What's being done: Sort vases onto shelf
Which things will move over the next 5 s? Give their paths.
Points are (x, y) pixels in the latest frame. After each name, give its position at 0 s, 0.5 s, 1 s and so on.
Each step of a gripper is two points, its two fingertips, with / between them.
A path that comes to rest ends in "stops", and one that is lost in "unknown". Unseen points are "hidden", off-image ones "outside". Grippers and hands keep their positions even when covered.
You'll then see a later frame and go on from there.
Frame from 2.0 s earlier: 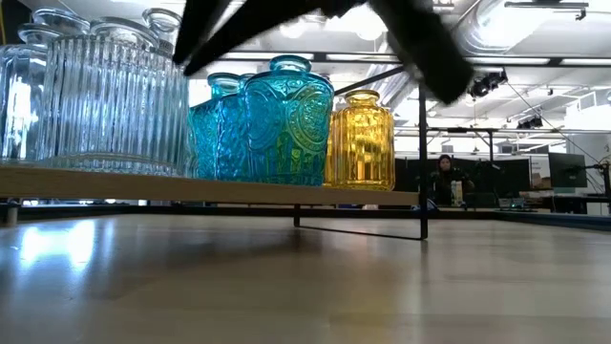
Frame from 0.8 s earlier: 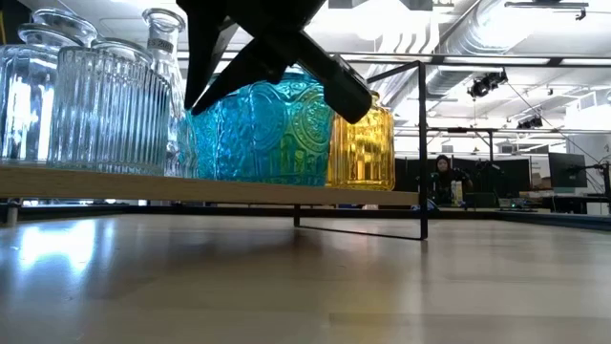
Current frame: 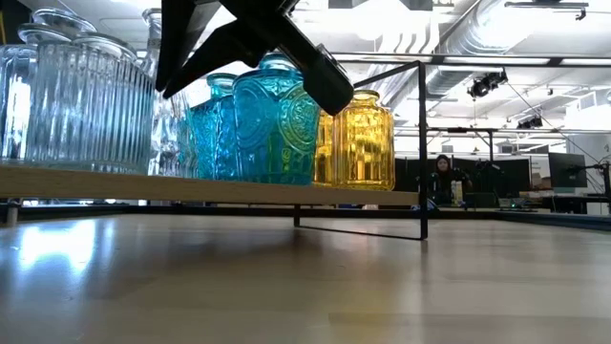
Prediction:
wide ribbed clear glass vase: (91, 105) (71, 101) (62, 99) (56, 98) stops
teal embossed medallion vase: (276, 120) (276, 120) (276, 120) (276, 120) (276, 120) (276, 120) (276, 120) (294, 124) stops
robot's right gripper: (164, 85)/(164, 85) (149, 74)/(149, 74) (137, 61)/(137, 61) (125, 55)/(125, 55) (123, 52)/(123, 52) (200, 66)/(200, 66) (224, 74)/(224, 74) (243, 93)/(243, 93) outside outside outside

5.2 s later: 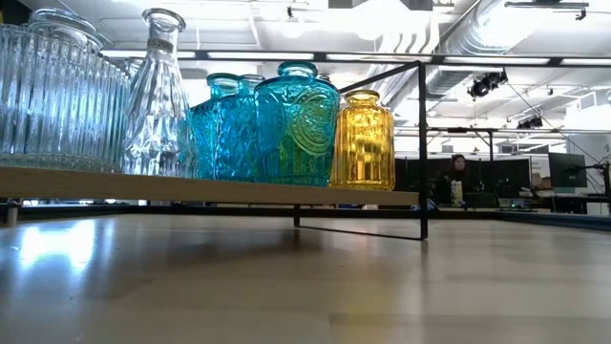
smooth tapered clear glass vase: hidden hidden hidden hidden hidden (405, 13) (243, 28) (225, 57) (236, 70) (225, 61) (215, 54)
robot's right gripper: outside outside outside outside outside outside outside outside (283, 8)/(283, 8) (276, 0)/(276, 0) outside

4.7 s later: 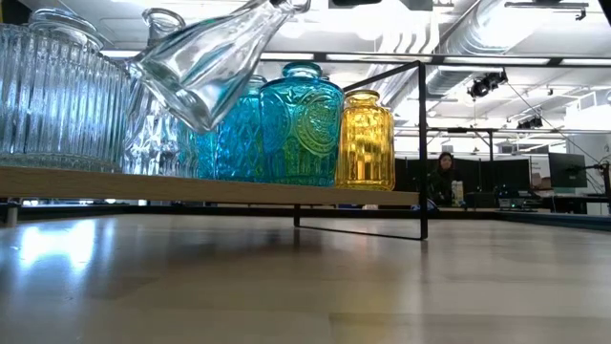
smooth tapered clear glass vase: (215, 54) (215, 53) (212, 48) (209, 42) (211, 47) (210, 53) (208, 57) (220, 59) (198, 81) (193, 87) (201, 86)
robot's left gripper: outside outside outside outside outside outside (190, 5)/(190, 5) (194, 24)/(194, 24) (179, 29)/(179, 29) (179, 32)/(179, 32) (181, 35)/(181, 35)

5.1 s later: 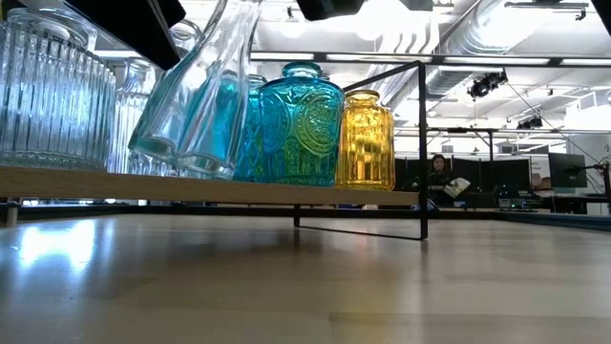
robot's left gripper: (182, 35)/(182, 35) (182, 34)/(181, 34) (182, 33)/(182, 33) outside outside outside outside outside outside outside outside

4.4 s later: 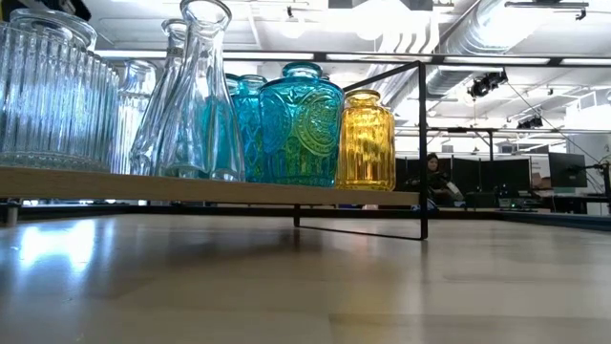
robot's left gripper: outside outside outside outside outside outside outside (184, 18)/(184, 18) (172, 76)/(172, 76) (157, 94)/(157, 94) (152, 110)/(152, 110)

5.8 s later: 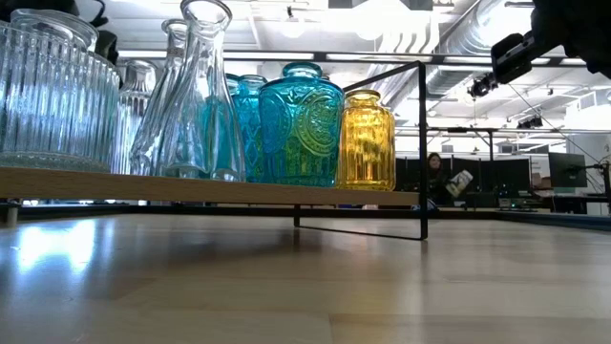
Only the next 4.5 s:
robot's left gripper: (152, 102)/(152, 102) (149, 84)/(149, 84) (149, 84)/(149, 84) (149, 85)/(149, 85) (149, 85)/(149, 85) (167, 82)/(167, 82) (159, 65)/(159, 65) stops
robot's right gripper: outside outside (506, 6)/(506, 6) (478, 39)/(478, 39) (467, 62)/(467, 62) stops

